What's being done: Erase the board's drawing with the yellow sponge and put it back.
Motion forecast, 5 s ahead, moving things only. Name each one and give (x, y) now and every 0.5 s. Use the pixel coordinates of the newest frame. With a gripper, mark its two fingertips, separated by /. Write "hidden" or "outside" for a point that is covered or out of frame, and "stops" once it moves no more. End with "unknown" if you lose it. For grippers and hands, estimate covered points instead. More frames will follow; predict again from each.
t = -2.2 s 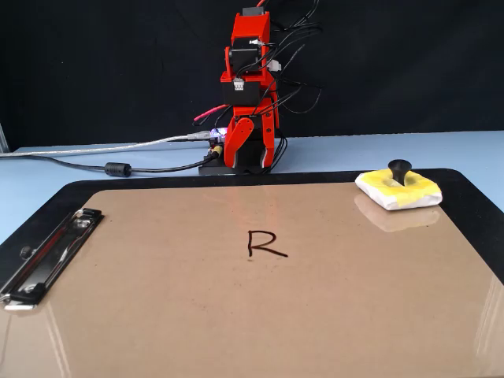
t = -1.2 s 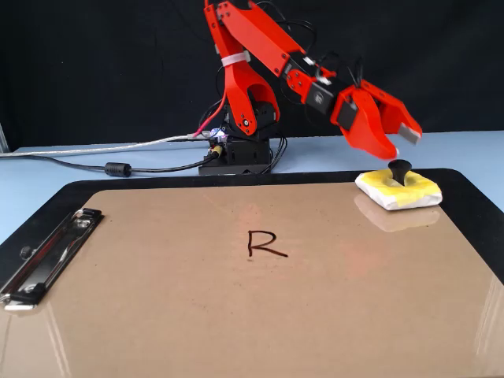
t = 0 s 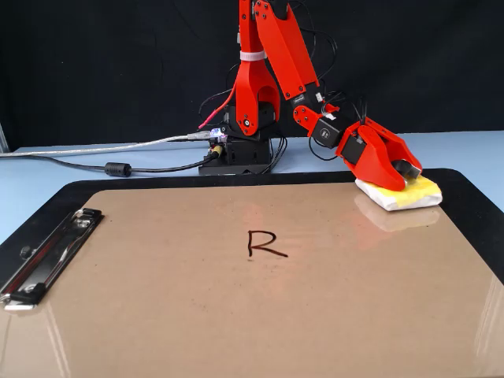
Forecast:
yellow sponge with black knob: (398, 188) (395, 189) (282, 172) (253, 209) (247, 224) (261, 243) (260, 247) (247, 232) (235, 239) (244, 244) (253, 210)
red robot gripper: (403, 187)/(419, 172) (402, 189)/(414, 176) (271, 173)/(298, 168) (238, 209)/(263, 207) (231, 222)/(258, 221) (245, 239)/(274, 238) (244, 243)/(272, 242) (230, 228)/(257, 228) (218, 235)/(244, 235) (226, 244)/(251, 244) (241, 213)/(259, 213)

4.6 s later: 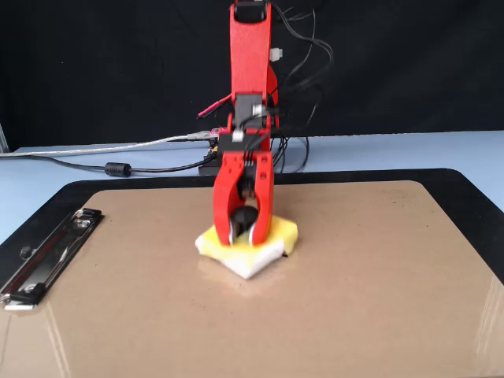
yellow sponge with black knob: (247, 243) (254, 202) (261, 237) (284, 230) (273, 215) (267, 240) (265, 222) (267, 222) (312, 208) (384, 178) (397, 185)
red robot gripper: (228, 244)/(254, 244) (244, 205)/(261, 205) (250, 239)/(269, 238) (279, 234)/(298, 232) (267, 218)/(284, 217) (258, 242)/(277, 240) (255, 226)/(274, 224) (258, 226)/(276, 225) (311, 211)/(326, 207) (395, 180)/(407, 169) (418, 182)/(433, 166)

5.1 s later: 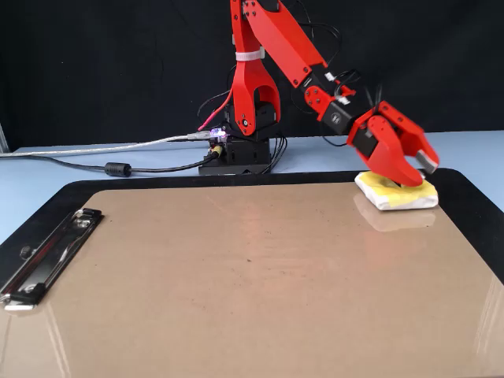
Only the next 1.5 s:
red robot gripper: (420, 183)/(436, 167) (348, 176)/(372, 165) (277, 168)/(308, 163) (234, 163)/(270, 162)

